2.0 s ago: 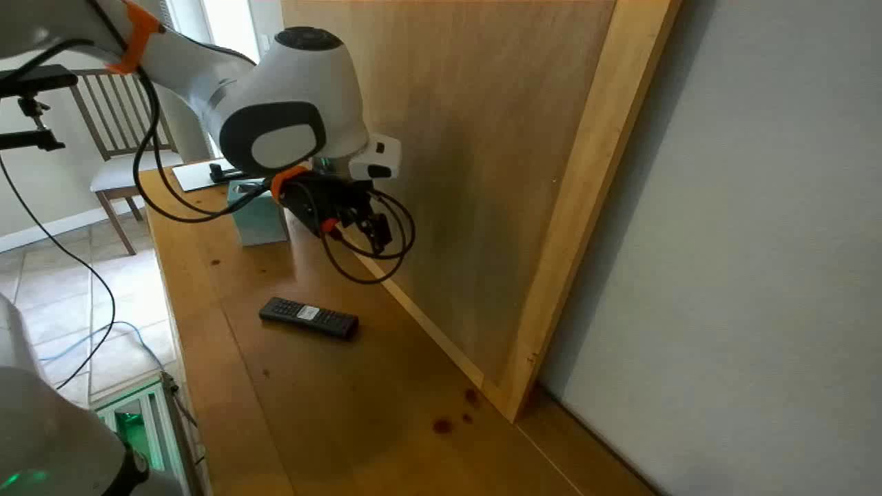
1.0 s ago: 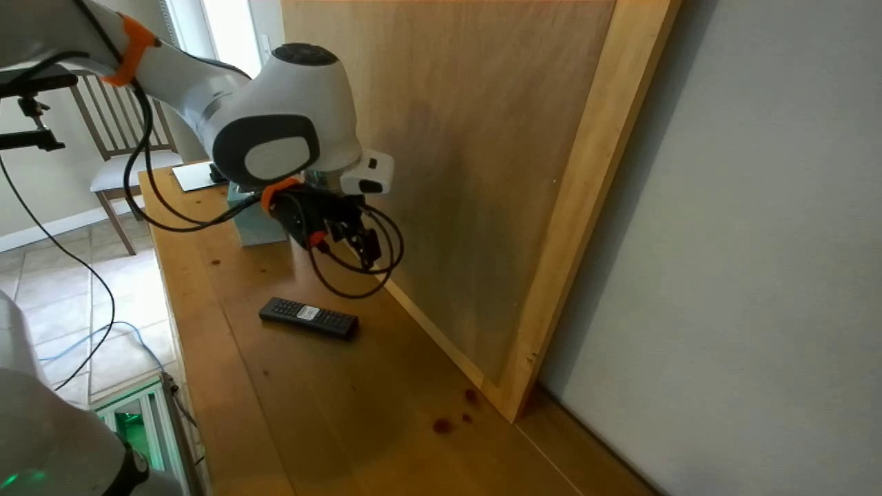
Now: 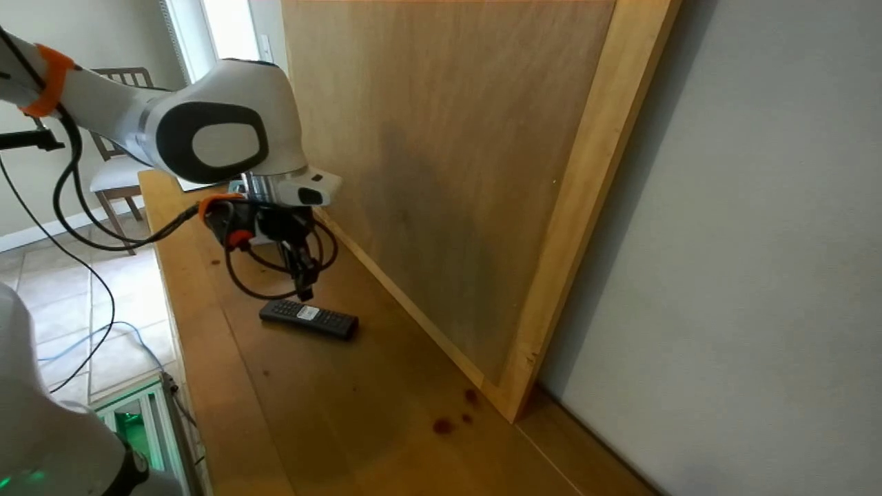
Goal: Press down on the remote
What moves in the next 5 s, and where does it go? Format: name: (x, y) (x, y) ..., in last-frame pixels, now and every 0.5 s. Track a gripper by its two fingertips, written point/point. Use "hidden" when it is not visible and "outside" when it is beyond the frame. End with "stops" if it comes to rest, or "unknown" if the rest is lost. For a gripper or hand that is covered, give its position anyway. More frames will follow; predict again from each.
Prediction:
gripper: (310, 299)/(307, 295) (295, 298)/(295, 297) (293, 291)/(293, 291) (294, 283)/(294, 283) (304, 286)/(303, 285) (307, 296)/(307, 295) (308, 302)/(308, 301) (308, 307)/(308, 307) (308, 310)/(308, 310) stops

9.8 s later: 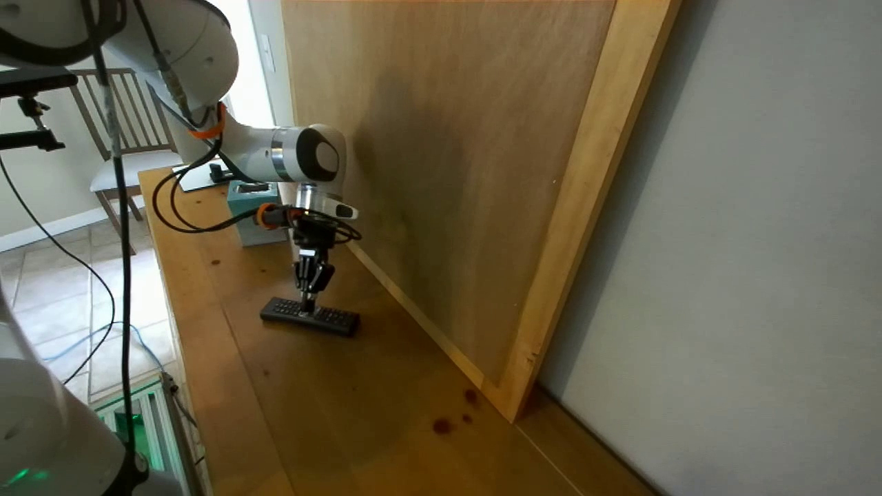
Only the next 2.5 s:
gripper: (310, 312)/(309, 312) (310, 312)/(310, 312) (308, 308)/(308, 308) (302, 302)/(302, 302) (314, 295)/(302, 287) (329, 285)/(297, 266)

